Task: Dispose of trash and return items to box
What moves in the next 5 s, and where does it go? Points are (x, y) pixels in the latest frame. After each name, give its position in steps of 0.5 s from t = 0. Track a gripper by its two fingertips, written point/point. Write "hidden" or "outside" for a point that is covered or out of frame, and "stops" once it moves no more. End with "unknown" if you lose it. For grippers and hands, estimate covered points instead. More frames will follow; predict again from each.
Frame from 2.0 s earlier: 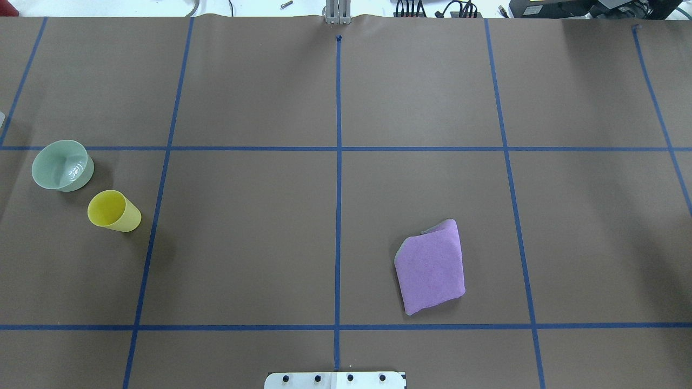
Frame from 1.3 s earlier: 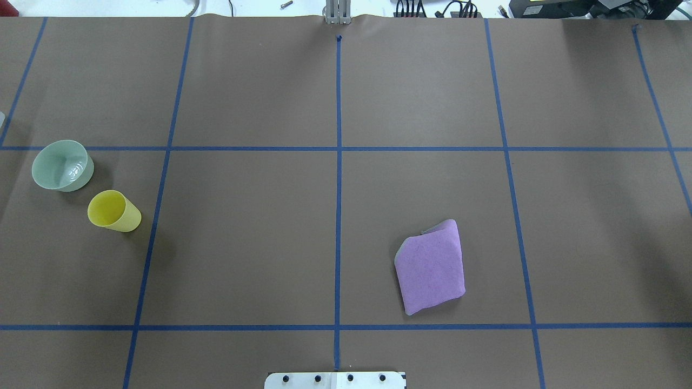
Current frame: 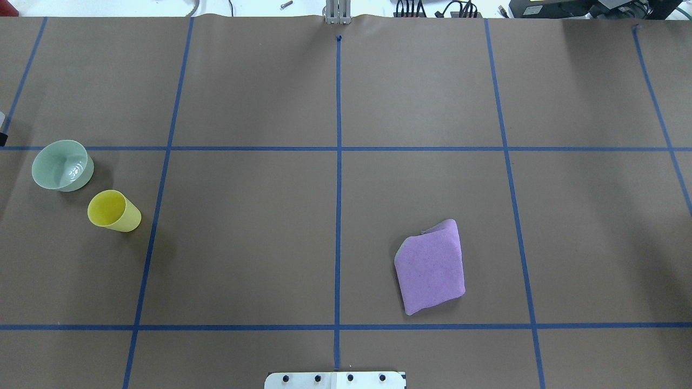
purple cloth: (430, 268) (430, 268) (430, 268) (430, 268) (430, 268) (430, 268) (429, 265) (454, 253) hidden hidden hidden
robot's left gripper: outside/(2, 141) outside/(26, 150) outside/(25, 153) outside/(15, 157) outside/(5, 159) outside outside stops
robot's right gripper: outside outside (591, 165)/(633, 166) (486, 220)/(528, 222) (442, 246)/(482, 248) (420, 245)/(456, 247) (432, 244)/(440, 244) (455, 234)/(456, 235) (562, 209)/(563, 210) outside outside

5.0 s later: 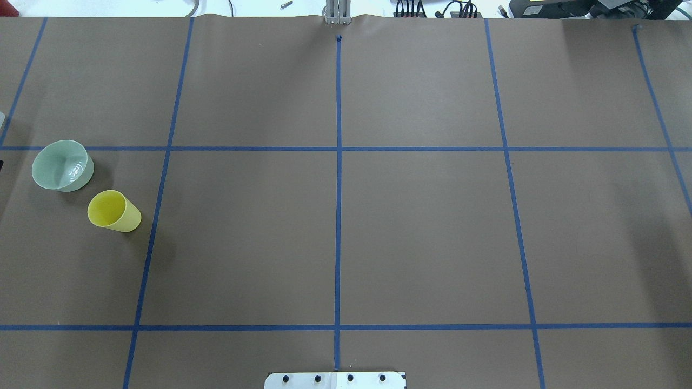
yellow cup: (114, 211) (114, 211) (114, 211) (114, 211) (114, 211) (114, 211) (113, 211) (85, 202) (32, 183) hidden hidden
robot's left gripper: outside outside/(0, 166) outside/(1, 166) (11, 164)/(56, 165) (66, 191)/(104, 192) (78, 201)/(109, 203) (93, 204)/(100, 204) (74, 202)/(74, 202) outside outside outside

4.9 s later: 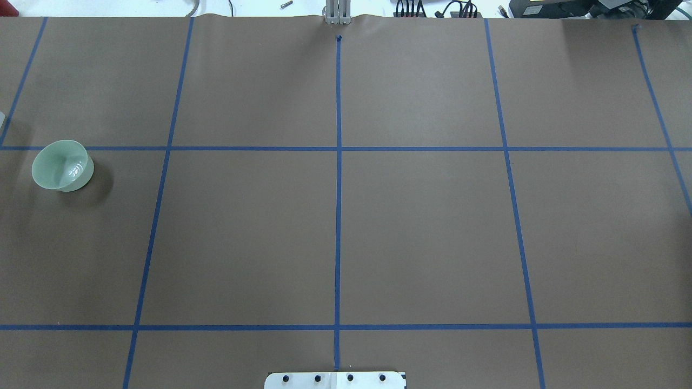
pale green bowl: (63, 165) (63, 165) (63, 165) (63, 165) (63, 165) (63, 165) (63, 165) (63, 165) (63, 165) (65, 165) (36, 143)
robot's left gripper: outside outside outside outside outside outside outside (10, 163)/(41, 162) (23, 160)/(47, 159) (37, 163)/(38, 163) (8, 143)/(9, 143)

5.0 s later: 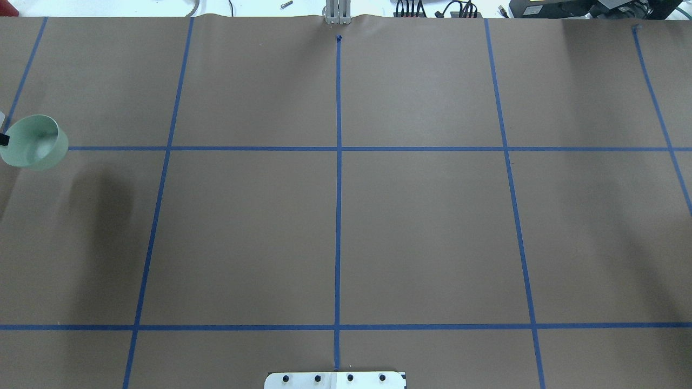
robot's left gripper: (5, 142)/(5, 142) outside outside outside outside outside outside outside outside outside outside

